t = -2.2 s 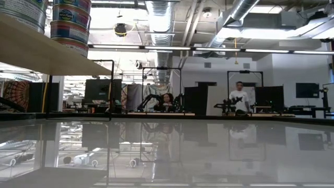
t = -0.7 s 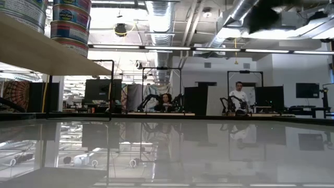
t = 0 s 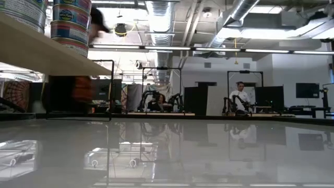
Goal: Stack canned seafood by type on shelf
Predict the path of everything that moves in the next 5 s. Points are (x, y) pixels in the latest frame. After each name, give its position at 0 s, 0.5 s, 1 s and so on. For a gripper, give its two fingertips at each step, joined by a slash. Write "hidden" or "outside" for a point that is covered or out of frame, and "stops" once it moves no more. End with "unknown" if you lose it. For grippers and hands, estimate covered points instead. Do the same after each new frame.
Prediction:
blue and pink seafood can: hidden hidden hidden hidden (206, 117) (209, 117) (214, 108) (202, 108) (202, 108) (207, 108) (212, 104)
robot's right gripper: outside outside outside (247, 104)/(244, 104) (214, 100)/(216, 104) (218, 111)/(218, 112) (227, 116)/(228, 116) (227, 73)/(225, 75) (210, 88)/(207, 85) (209, 109)/(207, 104) (215, 102)/(212, 98)

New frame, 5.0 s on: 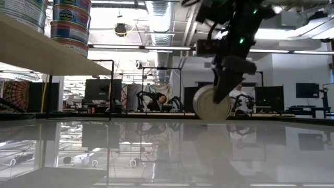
robot's right gripper: (215, 102)/(212, 98) (187, 6)/(186, 3) outside outside outside outside outside outside/(198, 2) (196, 9)/(201, 14) (192, 5)/(197, 13) outside/(194, 9)

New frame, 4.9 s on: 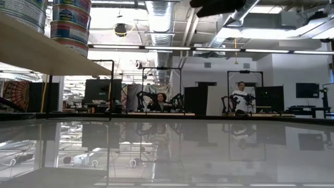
robot's right gripper: (192, 7)/(197, 16) outside outside outside outside outside outside outside outside outside outside

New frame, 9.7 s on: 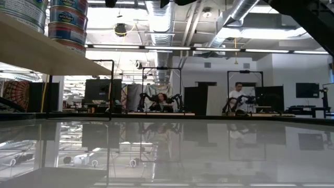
robot's right gripper: outside outside outside outside outside outside (179, 4)/(174, 25) (250, 42)/(247, 55) outside outside outside

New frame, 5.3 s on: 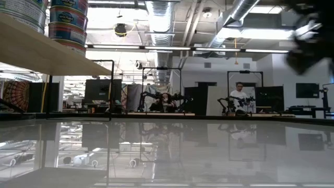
blue and pink seafood can: hidden (271, 122) (271, 122) (271, 122) (271, 122) (272, 121) (272, 120) (281, 112) (281, 121) stops
green tuna can: hidden (271, 122) (271, 122) (271, 122) (271, 122) (272, 121) (272, 120) (281, 112) (281, 121) stops
robot's right gripper: outside (252, 89)/(252, 90) (290, 53)/(287, 57) (283, 94)/(285, 94) (271, 107)/(273, 109) (279, 114)/(279, 115) (280, 117)/(281, 117) (284, 108)/(285, 108) (288, 98)/(288, 98) (321, 112)/(316, 110) (311, 107)/(302, 102)

